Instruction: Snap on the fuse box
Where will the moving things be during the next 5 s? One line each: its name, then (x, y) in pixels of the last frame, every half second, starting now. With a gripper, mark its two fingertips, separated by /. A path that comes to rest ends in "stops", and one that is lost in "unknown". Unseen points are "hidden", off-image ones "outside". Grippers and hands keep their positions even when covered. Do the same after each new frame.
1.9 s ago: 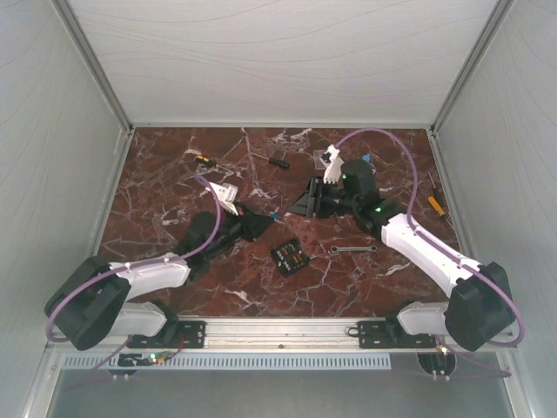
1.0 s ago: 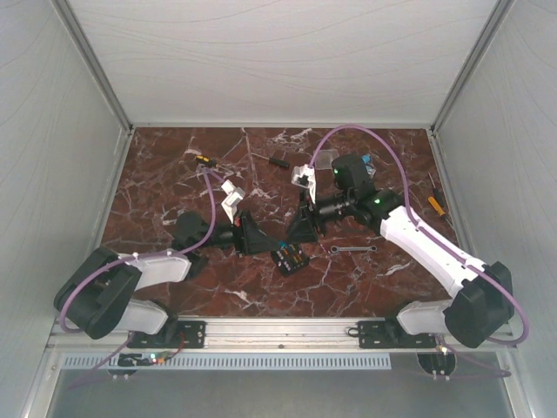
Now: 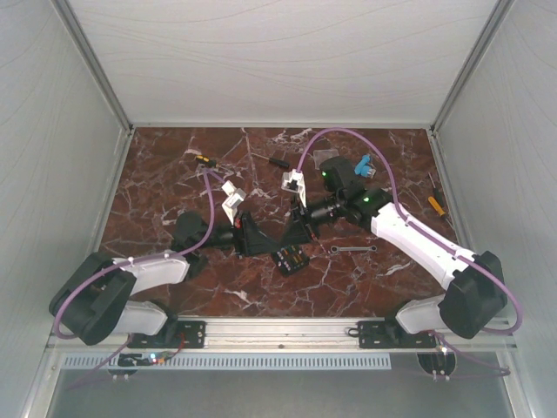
left gripper: (281, 246)/(280, 249) (280, 244)/(279, 249) (273, 248)/(272, 252) (275, 250)/(273, 256) stops
right gripper: (280, 242)/(283, 245) (281, 243)/(283, 245) (286, 252)/(290, 254) (289, 254)/(292, 255) (288, 254)/(292, 256) (288, 255)/(291, 256) (287, 256)/(290, 258) (286, 257)/(290, 259) (288, 256)/(291, 258) (290, 254)/(294, 256) (293, 252)/(296, 254)

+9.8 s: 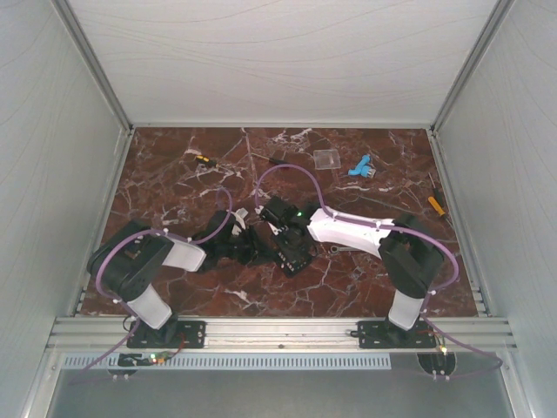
left gripper: (278, 252)/(275, 259) (278, 252)/(275, 259) (278, 252)/(275, 259) (278, 252)/(275, 259) (278, 252)/(275, 259) (278, 252)/(275, 259) (277, 250)/(274, 257) (270, 239)/(266, 244) (265, 232)/(260, 236) stops
right gripper: (289, 251)/(292, 252) (289, 252)/(292, 253) (289, 253)/(292, 253) (289, 253)/(293, 254) (290, 253)/(293, 254) (290, 253)/(293, 254) (303, 247)/(308, 250) (320, 201)/(325, 206) (325, 165)/(331, 170) (322, 159)/(325, 164) (322, 161)/(324, 165)

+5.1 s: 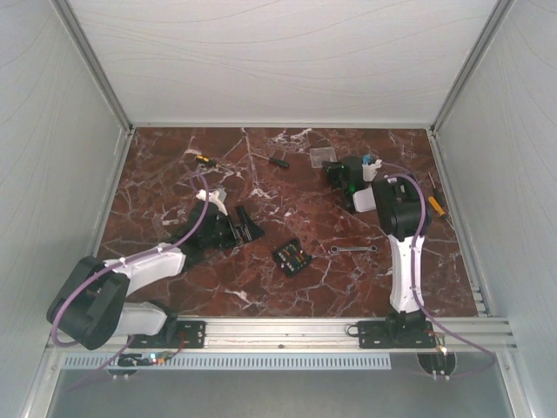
small blue fuse: (293, 249) (293, 249) (293, 249) (293, 249) (293, 249) (293, 249) (293, 249) (293, 249) (292, 249) (279, 250) (262, 243)
black fuse box: (292, 258) (292, 258) (292, 258) (292, 258) (292, 258) (292, 258) (292, 258) (292, 258) (290, 258) (277, 258) (259, 251)
clear plastic fuse box cover: (323, 157) (324, 172) (312, 191) (292, 205) (281, 217) (280, 222) (277, 225) (259, 198) (256, 202) (255, 206) (253, 206)
left gripper: (265, 232)/(260, 236) (265, 232)/(261, 236) (273, 215)/(270, 219) (275, 207)/(272, 211) (275, 208)/(272, 211) (273, 210)/(272, 212) (267, 216)/(266, 218) (247, 194)/(246, 197) (244, 199)/(243, 202) stops
right gripper: (322, 162)/(324, 165) (323, 178)/(325, 181) (317, 197)/(319, 200) (301, 210)/(303, 213) (292, 220)/(294, 223) (292, 224)/(293, 227) (292, 219)/(294, 221) (299, 224)/(303, 228) (297, 252)/(302, 258) (278, 266)/(283, 272) (261, 257)/(265, 263)

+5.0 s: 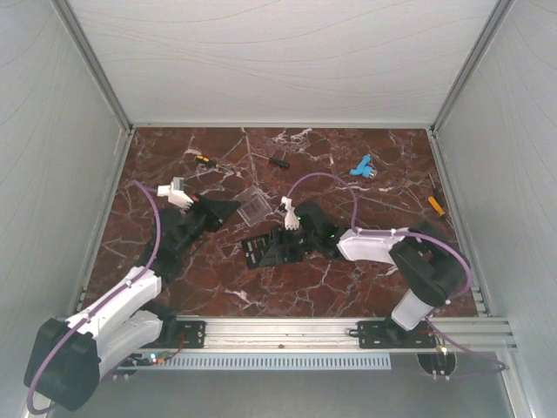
clear plastic fuse box cover: (252, 206) (261, 206) (261, 202) (262, 201) (271, 209) (262, 237) (259, 247) stops
left gripper: (241, 202)/(240, 205) (249, 206)/(248, 208) (248, 202)/(247, 205) (249, 203)/(249, 205) (250, 220)/(248, 225) (245, 242)/(241, 248) (248, 249)/(244, 253) (250, 251)/(245, 256) (252, 252)/(248, 257) (257, 254)/(253, 259) (259, 254)/(254, 259)
right gripper: (260, 260)/(264, 266) (271, 220)/(276, 224) (272, 207)/(274, 212) (272, 204)/(274, 207) (282, 203)/(284, 207) (270, 227)/(271, 230) (265, 235)/(267, 239) (266, 235)/(269, 239) (268, 233)/(272, 236) (266, 240)/(271, 244) (265, 244)/(270, 249)

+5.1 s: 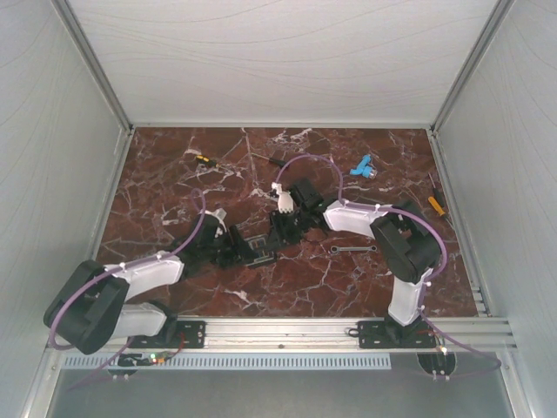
small blue fuse: (262, 243) (262, 243) (262, 243) (262, 243) (263, 244) (268, 247) (271, 249) (272, 249) (274, 249) (285, 249) (290, 252)
black fuse box: (260, 251) (260, 251) (260, 251) (261, 251) (262, 251) (266, 255) (267, 256) (268, 256) (271, 256) (282, 257) (288, 259)
clear plastic fuse box cover: (260, 249) (259, 249) (260, 249) (261, 249) (262, 250) (266, 253) (267, 254) (268, 255) (271, 255) (282, 256) (288, 259)
left gripper: (259, 254)/(254, 259) (257, 246)/(252, 251) (258, 248)/(253, 253) (257, 250)/(253, 254) (257, 255)/(253, 259) (259, 258)/(256, 262) (260, 250)/(256, 254) (260, 244)/(256, 249) (262, 247)/(257, 251) (270, 248)/(266, 253) (274, 247)/(270, 252)
right gripper: (265, 245)/(271, 250) (273, 240)/(278, 246) (270, 252)/(275, 257) (272, 249)/(277, 253) (271, 253)/(276, 257) (277, 258)/(282, 262) (277, 244)/(282, 248) (277, 237)/(281, 241) (278, 239)/(282, 243) (283, 236)/(288, 239) (279, 229)/(284, 233)

